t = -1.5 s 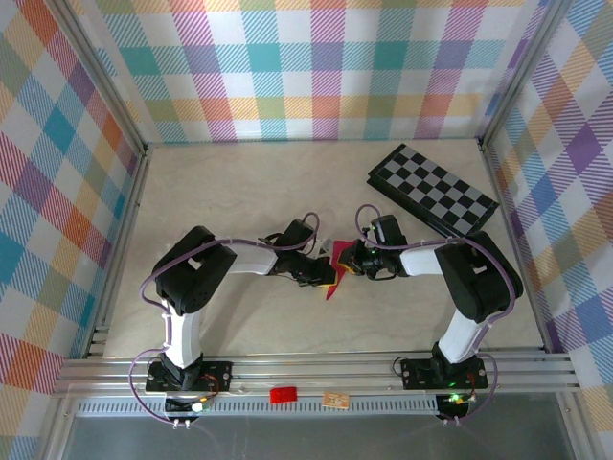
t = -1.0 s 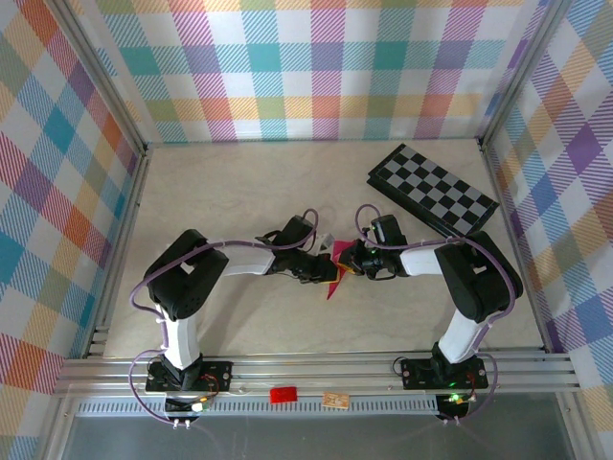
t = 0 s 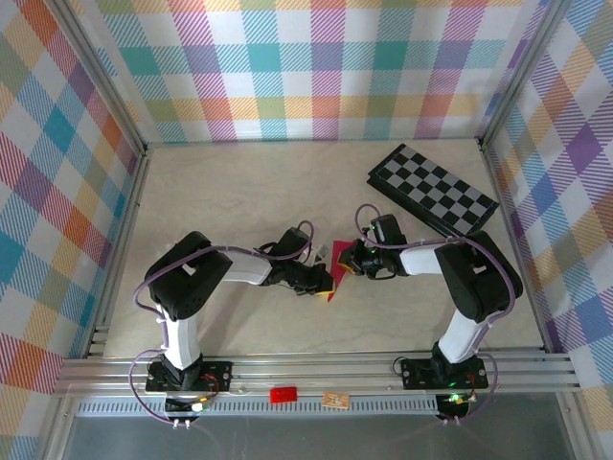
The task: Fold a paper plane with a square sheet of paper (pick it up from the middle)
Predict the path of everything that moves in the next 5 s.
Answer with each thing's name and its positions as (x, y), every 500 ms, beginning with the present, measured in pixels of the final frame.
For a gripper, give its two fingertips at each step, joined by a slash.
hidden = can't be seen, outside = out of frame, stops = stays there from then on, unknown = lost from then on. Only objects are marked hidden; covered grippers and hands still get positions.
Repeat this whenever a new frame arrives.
robot's left gripper: (334, 291)/(335, 291) (330, 301)/(330, 301) (337, 286)/(338, 286) (343, 279)/(343, 279) (331, 295)/(332, 295) (330, 295)/(330, 295) (343, 285)/(344, 285) (327, 309)/(328, 310) (340, 275)/(341, 275) (339, 277)/(340, 277) (328, 286)/(328, 286)
robot's right gripper: (340, 262)/(342, 264) (340, 262)/(342, 264) (340, 262)/(342, 264) (340, 262)/(342, 264) (340, 262)/(342, 264) (340, 262)/(342, 264) (340, 262)/(342, 264) (340, 262)/(342, 264) (340, 261)/(342, 263) (339, 261)/(342, 263) (342, 250)/(343, 251)

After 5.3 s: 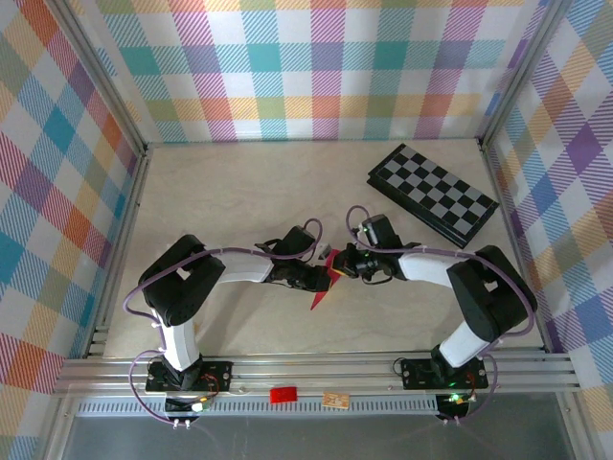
robot's left gripper: (327, 287)/(327, 287) (327, 287)/(327, 287) (327, 287)/(327, 287) (327, 287)/(327, 287) (327, 287)/(327, 287) (323, 290)/(324, 290) (339, 278)/(342, 278) (322, 291)/(327, 291) (309, 302)/(312, 302) (333, 283)/(335, 283) (318, 301)/(320, 302)
robot's right gripper: (333, 267)/(334, 267) (335, 273)/(335, 274) (344, 262)/(345, 263) (358, 249)/(359, 250) (349, 248)/(351, 249) (347, 262)/(347, 262) stops

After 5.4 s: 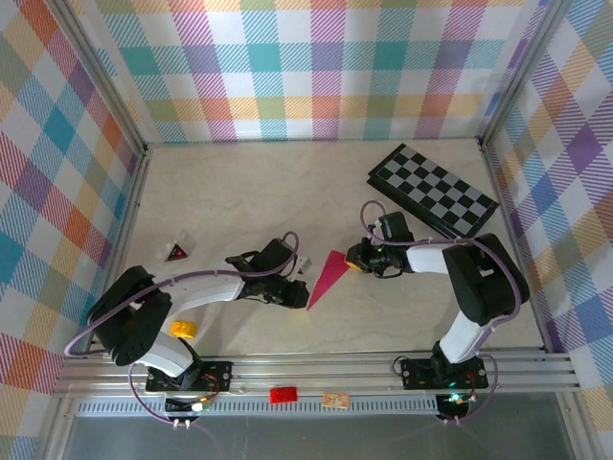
red folded paper: (330, 274) (330, 273) (331, 273) (331, 273) (332, 274) (328, 267) (321, 263) (318, 265) (316, 267) (314, 271) (314, 271)
robot's left gripper: (304, 301)/(306, 302) (312, 268)/(315, 267) (320, 265)/(325, 264) (320, 268)/(325, 267) (324, 270)/(330, 269) (325, 266)/(326, 266) (318, 257)/(319, 257) (315, 261)/(316, 261) (315, 263)/(315, 263) (308, 267)/(313, 268) (306, 270)/(315, 271)
robot's right gripper: (347, 260)/(349, 261) (351, 259)/(357, 263) (347, 273)/(351, 276) (344, 273)/(347, 275) (345, 275)/(348, 277) (344, 269)/(349, 273) (333, 260)/(343, 267) (325, 259)/(335, 266) (322, 261)/(332, 267) (327, 268)/(330, 270) (326, 267)/(327, 268)

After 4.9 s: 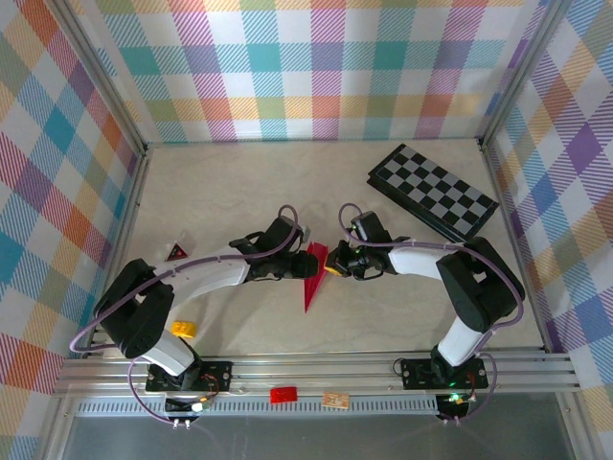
robot's left gripper: (305, 268)/(315, 269) (306, 276)/(317, 277) (306, 281)/(317, 282) (312, 280)/(321, 281) (309, 281)/(316, 282) (310, 285)/(316, 286) (313, 281)/(314, 281) (304, 272)/(305, 272) (300, 274)/(301, 274) stops
robot's right gripper: (326, 267)/(327, 268) (326, 267)/(327, 268) (326, 267)/(327, 268) (325, 266)/(327, 267) (326, 267)/(327, 268) (326, 268)/(328, 269) (325, 264)/(331, 268) (336, 263)/(345, 268) (338, 267)/(347, 272) stops

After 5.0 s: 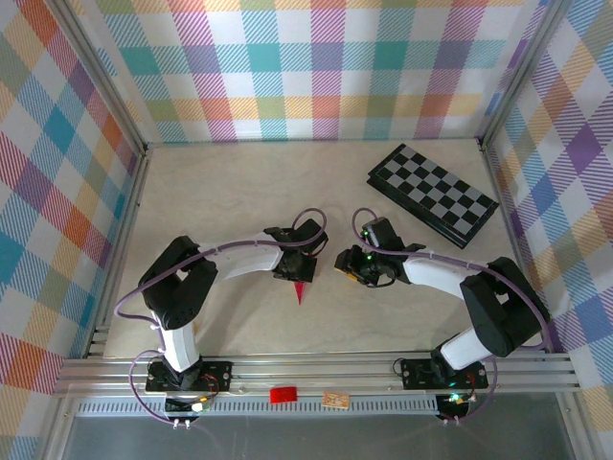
robot's left gripper: (300, 275)/(300, 275) (296, 271)/(297, 271) (295, 273)/(297, 274) (294, 274)/(298, 275) (292, 276)/(298, 277) (289, 275)/(301, 277) (289, 276)/(304, 276) (277, 260)/(296, 259) (193, 246)/(223, 240) (176, 236)/(206, 229) (188, 234)/(220, 231)
robot's right gripper: (338, 267)/(347, 272) (337, 267)/(347, 273) (337, 267)/(347, 273) (337, 268)/(347, 274) (337, 269)/(347, 274) (339, 268)/(349, 274) (347, 265)/(359, 271) (368, 248)/(389, 255) (423, 240)/(454, 245) (410, 228)/(439, 228) (406, 223)/(438, 222)

